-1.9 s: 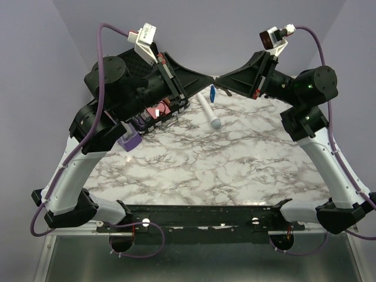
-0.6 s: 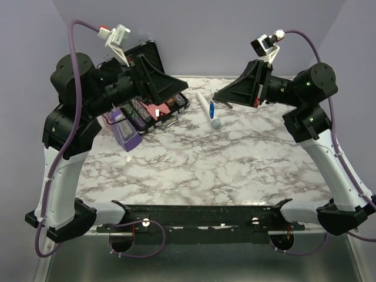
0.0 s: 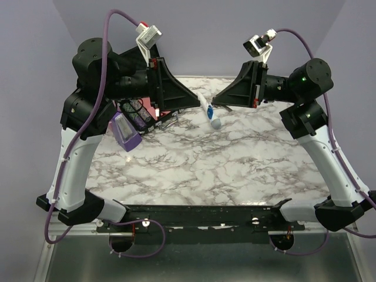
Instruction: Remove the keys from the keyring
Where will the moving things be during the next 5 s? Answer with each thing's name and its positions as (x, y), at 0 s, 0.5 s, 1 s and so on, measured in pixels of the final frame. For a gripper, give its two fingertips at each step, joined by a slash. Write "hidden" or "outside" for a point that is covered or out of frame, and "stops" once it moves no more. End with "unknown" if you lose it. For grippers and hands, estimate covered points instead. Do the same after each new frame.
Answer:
keyring with blue tag: (210, 111) (209, 112) (210, 113) (210, 111) (210, 104) (212, 96) (213, 94) (210, 96) (210, 105) (212, 115) (212, 116)
small silver key: (222, 106) (221, 106) (221, 106) (221, 104) (220, 98) (221, 91) (223, 91) (221, 92) (220, 100) (223, 108) (223, 110)
robot's left gripper: (198, 98)/(200, 102) (205, 100)/(207, 102) (209, 100)/(210, 100) (211, 99)/(211, 99) (210, 92)/(210, 92) (214, 82)/(214, 82) (213, 81)/(214, 81) (206, 83)/(213, 82) (189, 86)/(200, 87) (202, 94)/(207, 100) (208, 100)/(210, 104)
robot's right gripper: (212, 100)/(212, 100) (211, 99)/(211, 99) (212, 100)/(212, 100) (212, 100)/(212, 100) (210, 92)/(210, 92) (214, 81)/(214, 81) (215, 80)/(215, 80) (213, 83)/(213, 83) (212, 92)/(212, 92) (215, 102)/(215, 102) (215, 104)/(215, 104)

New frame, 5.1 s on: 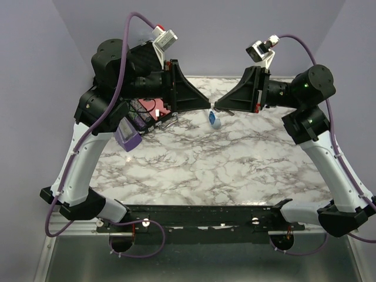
keyring with blue tag: (212, 116) (211, 116) (213, 115) (217, 103) (218, 89) (217, 91) (213, 103) (210, 114) (210, 115) (209, 121) (209, 118)
small silver key: (223, 110) (223, 109) (224, 107) (226, 94) (228, 84) (228, 84) (224, 94) (222, 104) (220, 110) stops
robot's left gripper: (209, 101)/(210, 104) (213, 104)/(213, 105) (215, 103)/(215, 103) (218, 88)/(218, 88) (220, 75)/(220, 75) (217, 76)/(219, 76) (206, 79)/(220, 80) (184, 84)/(193, 90) (204, 101)/(206, 106) (205, 106)/(206, 109) (210, 108)/(210, 109)
robot's right gripper: (215, 104)/(215, 104) (213, 103)/(213, 103) (214, 102)/(214, 102) (217, 86)/(217, 86) (220, 74)/(220, 74) (220, 75)/(220, 75) (217, 84)/(217, 84) (213, 97)/(213, 97) (212, 104)/(212, 104) stops

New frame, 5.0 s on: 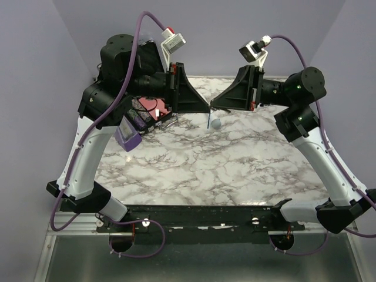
keyring with blue tag: (209, 118) (212, 111) (214, 102) (217, 90) (214, 88) (211, 98) (209, 105) (209, 110) (209, 110) (209, 109) (208, 102)
small silver key: (220, 109) (219, 100) (220, 90) (224, 79) (223, 82) (220, 89) (217, 96) (216, 99) (217, 98) (216, 97) (216, 89)
robot's left gripper: (210, 108)/(210, 109) (211, 104)/(211, 104) (212, 89)/(212, 89) (217, 77)/(217, 77) (213, 79)/(216, 78) (195, 86)/(206, 86) (198, 92)/(205, 97) (203, 100)/(205, 103) (207, 98)/(208, 99) (208, 98)/(208, 98) (208, 90)/(208, 90)
robot's right gripper: (210, 103)/(210, 103) (210, 98)/(210, 98) (210, 82)/(210, 82) (215, 71)/(215, 71) (215, 72)/(215, 72) (213, 76)/(213, 76) (208, 90)/(208, 90) (208, 92)/(208, 92) (208, 93)/(208, 93) (207, 91)/(207, 91) (207, 84)/(207, 84)

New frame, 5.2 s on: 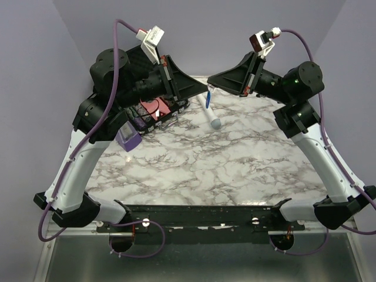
keyring with blue tag: (208, 98) (213, 89) (211, 93) (211, 94) (208, 104) (207, 105) (210, 104) (210, 106) (211, 100) (212, 94) (211, 96)
small silver key: (216, 86) (219, 81) (220, 82) (218, 85) (216, 92) (214, 94) (215, 95) (217, 93) (217, 89) (219, 84) (219, 83)
robot's left gripper: (208, 86)/(208, 86) (210, 81)/(210, 81) (208, 79)/(209, 79) (185, 76)/(195, 72) (196, 84)/(202, 87) (206, 96)/(208, 99) (207, 96)/(207, 96) (209, 94)/(209, 94) (209, 88)/(209, 88) (211, 84)/(211, 84) (210, 84)/(210, 84)
robot's right gripper: (207, 80)/(207, 80) (211, 74)/(211, 74) (212, 75)/(212, 75) (211, 78)/(211, 78) (208, 86)/(208, 86) (207, 87)/(207, 87) (207, 88)/(207, 88) (208, 88)/(208, 88) (209, 81)/(209, 81) (212, 77)/(212, 77) (212, 76)/(212, 76)

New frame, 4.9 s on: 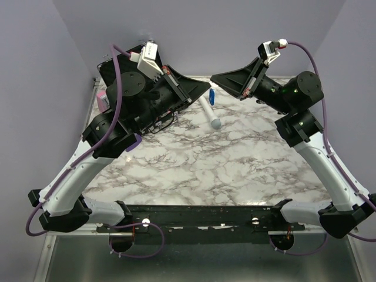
keyring with blue tag: (211, 96) (211, 95) (209, 97) (206, 100) (206, 101) (205, 100) (205, 97) (204, 89) (200, 80) (193, 73) (197, 73)
small silver key: (219, 83) (219, 84) (216, 87) (212, 89) (212, 89) (211, 89) (210, 85) (208, 77) (206, 70) (207, 65) (214, 69)
robot's left gripper: (210, 84)/(210, 84) (200, 87)/(210, 82) (193, 82)/(203, 84) (198, 93)/(203, 98) (204, 84)/(207, 88) (204, 86)/(207, 89) (205, 87)/(205, 87) (204, 81)/(204, 81) (198, 65)/(198, 65) (190, 62)/(190, 62) (194, 65)/(194, 65)
robot's right gripper: (212, 76)/(212, 76) (213, 78)/(213, 78) (211, 80)/(211, 80) (205, 83)/(205, 83) (205, 84)/(205, 84) (205, 83)/(205, 83) (203, 81)/(203, 81) (200, 74)/(200, 74) (197, 59)/(197, 59) (202, 60)/(202, 60) (210, 62)/(210, 62)

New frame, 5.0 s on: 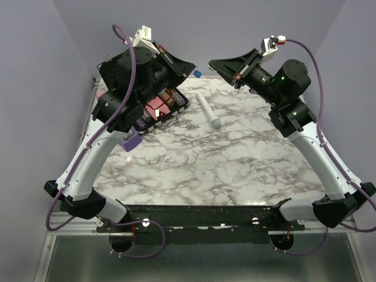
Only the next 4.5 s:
keyring with blue tag: (197, 73) (193, 99) (190, 120) (187, 151) stops
small silver key: (214, 69) (225, 85) (230, 93) (233, 102) (232, 120) hidden hidden (200, 168) stops
robot's left gripper: (194, 65)/(194, 65) (191, 88)/(191, 88) (181, 98)/(195, 97) (166, 102)/(187, 99) (143, 128)/(164, 126) (139, 134)/(160, 132) (141, 128)/(163, 127) (139, 125)/(161, 125) (136, 137)/(155, 137) (128, 150)/(147, 148)
robot's right gripper: (210, 62)/(210, 62) (221, 80)/(221, 80) (227, 87)/(227, 87) (233, 94)/(233, 94) (230, 124)/(230, 124) (223, 128)/(238, 133) (224, 121)/(245, 127) (252, 114)/(271, 124) (260, 127)/(273, 141) (252, 145)/(265, 159)

